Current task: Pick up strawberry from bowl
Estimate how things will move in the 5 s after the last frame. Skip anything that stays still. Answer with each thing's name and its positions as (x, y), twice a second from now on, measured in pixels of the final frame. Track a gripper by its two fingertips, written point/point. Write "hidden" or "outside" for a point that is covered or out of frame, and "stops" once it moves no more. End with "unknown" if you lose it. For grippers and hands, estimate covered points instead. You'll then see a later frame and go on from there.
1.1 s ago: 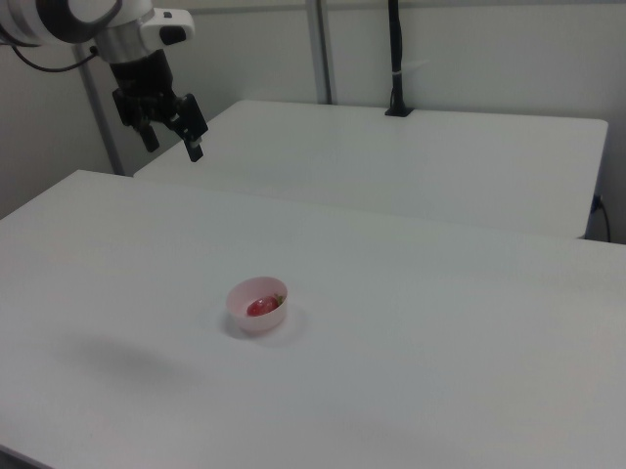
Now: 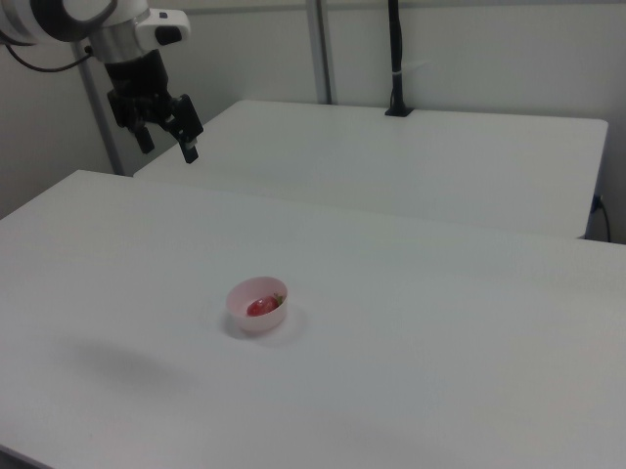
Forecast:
gripper: (192, 160)/(152, 152) (193, 164)/(152, 156) (227, 189)/(180, 190) (256, 229)/(209, 228) (269, 266)/(240, 251) (261, 301)/(253, 278) (261, 312)/(259, 293) (255, 309)/(254, 289) (257, 313)/(258, 293) (263, 316)/(263, 296) (267, 319)/(267, 306)

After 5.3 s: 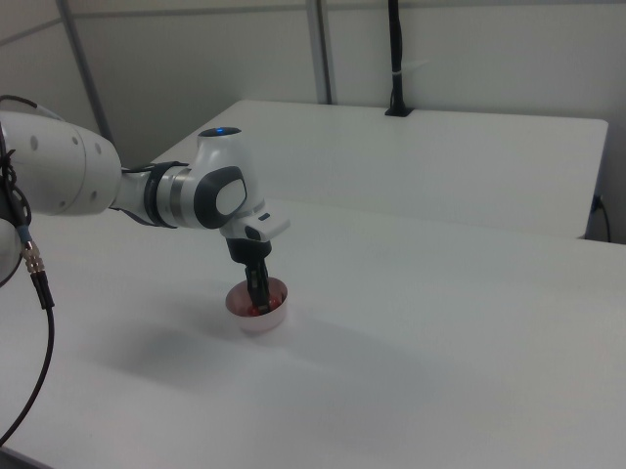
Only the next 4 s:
red strawberry: (263, 308) (288, 314) (314, 321) (339, 327) (349, 336) (358, 345) (363, 350) stops
gripper: (267, 317)/(267, 306) (265, 302)/(264, 291) (269, 279)/(264, 269) (348, 332)/(333, 324) (375, 359)/(358, 351) (382, 321)/(345, 305) (274, 216)/(239, 203) (174, 183)/(139, 171) (198, 175)/(159, 164)

